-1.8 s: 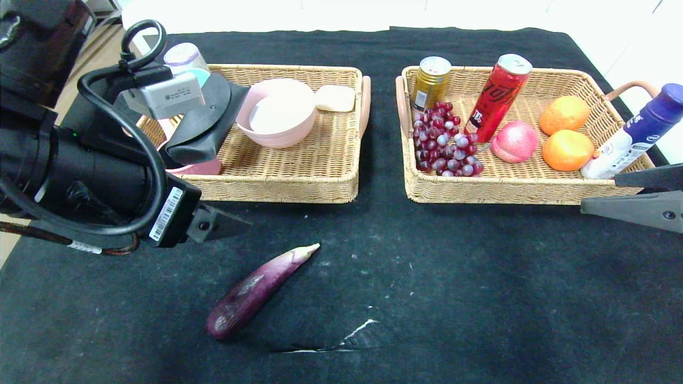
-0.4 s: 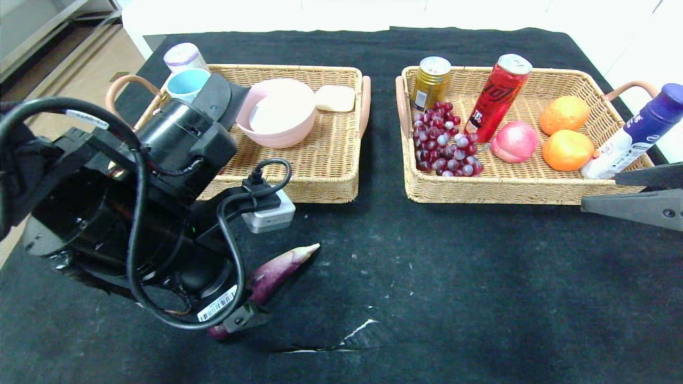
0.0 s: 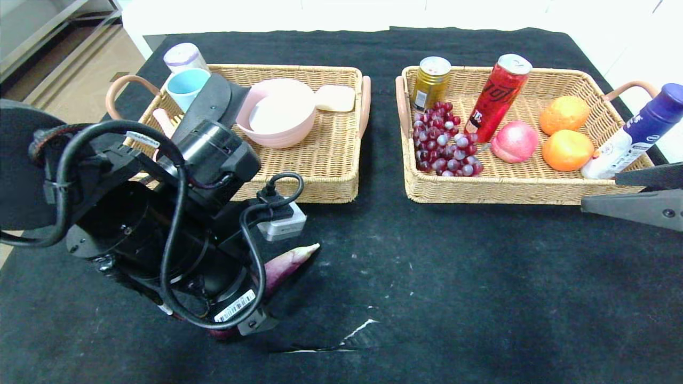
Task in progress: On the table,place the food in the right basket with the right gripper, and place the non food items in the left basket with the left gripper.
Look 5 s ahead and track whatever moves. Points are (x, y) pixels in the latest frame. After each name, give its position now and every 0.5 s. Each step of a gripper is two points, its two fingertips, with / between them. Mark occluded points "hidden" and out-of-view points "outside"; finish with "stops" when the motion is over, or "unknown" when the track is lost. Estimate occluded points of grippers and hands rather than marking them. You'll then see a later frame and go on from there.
purple eggplant: (257, 290) (257, 290) (257, 290) (258, 289) (259, 288) (270, 285) (301, 280) (351, 284) (414, 285) (452, 281) (463, 288)
left gripper: (279, 321)/(233, 277) (279, 318)/(235, 279) (274, 313)/(240, 281) (271, 307)/(243, 280) (269, 301)/(247, 280) (279, 294)/(259, 278) (314, 284)/(290, 272) (367, 277)/(337, 269) (432, 271)/(399, 268) (469, 268)/(437, 268) (479, 277)/(448, 279)

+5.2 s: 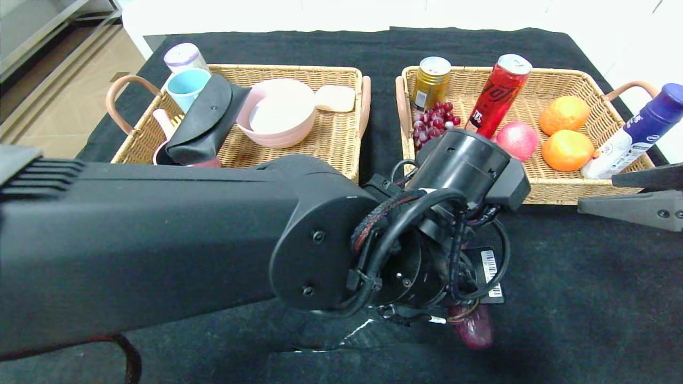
purple eggplant: (465, 294) (468, 298) (481, 302) (486, 300) (466, 298) stops
left gripper: (480, 285)/(450, 286) (483, 288)/(454, 289) (491, 292)/(462, 293) (507, 292)/(447, 293) (512, 283)/(440, 282) (498, 260)/(428, 253) (446, 231)/(389, 210) (389, 239)/(335, 200) (347, 245)/(295, 211) (326, 253)/(274, 216) (312, 262)/(261, 220)
right gripper: (577, 205)/(611, 179) (576, 207)/(610, 180) (576, 207)/(610, 180) (577, 206)/(611, 180) (577, 206)/(611, 180) (577, 206)/(611, 180) (576, 207)/(610, 181) (572, 209)/(606, 184) (567, 213)/(600, 188) (553, 215)/(593, 191) (537, 216)/(584, 193)

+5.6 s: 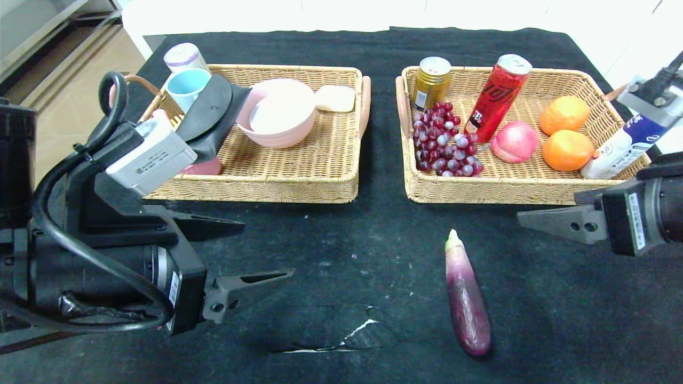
purple eggplant: (466, 298) (466, 298) (466, 298) (466, 298) (467, 299) (467, 300) (466, 301) (462, 302) (470, 258) (505, 194) (550, 125)
right gripper: (516, 218)/(574, 196) (487, 248)/(544, 224) (458, 279)/(513, 251) (440, 300)/(491, 272) (445, 302)/(486, 280) (449, 303)/(481, 287) (447, 305)/(477, 290) (440, 307)/(476, 291) (446, 266)/(483, 246) (481, 202)/(519, 184) (525, 132)/(563, 116)

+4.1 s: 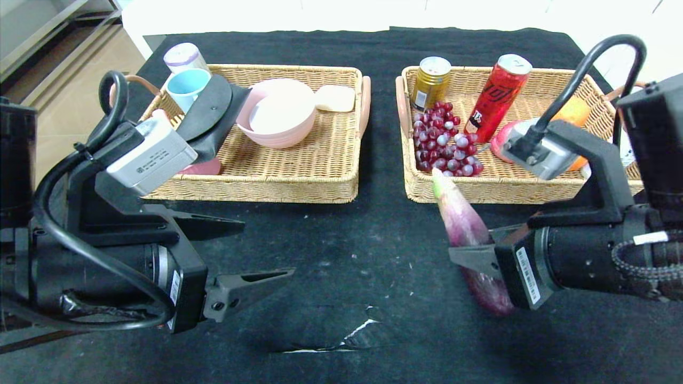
purple eggplant: (472, 245) (517, 176) (553, 118) (561, 95) (560, 93) (539, 110) (530, 116) stops
left gripper: (295, 271)/(245, 224) (295, 272)/(245, 225) (295, 273)/(245, 225) (295, 274)/(245, 226) (295, 274)/(245, 226) (295, 274)/(245, 226) (293, 272)/(244, 225) (291, 269)/(241, 221) (281, 265)/(230, 216) (245, 276)/(195, 219) (94, 345)/(55, 260)
right gripper: (448, 254)/(486, 234) (493, 184)/(530, 166) (528, 125)/(566, 110) (538, 102)/(574, 90) (539, 99)/(573, 88) (531, 102)/(576, 88) (529, 103)/(577, 88) (537, 107)/(588, 92) (551, 161)/(599, 138) (602, 224)/(646, 186) outside

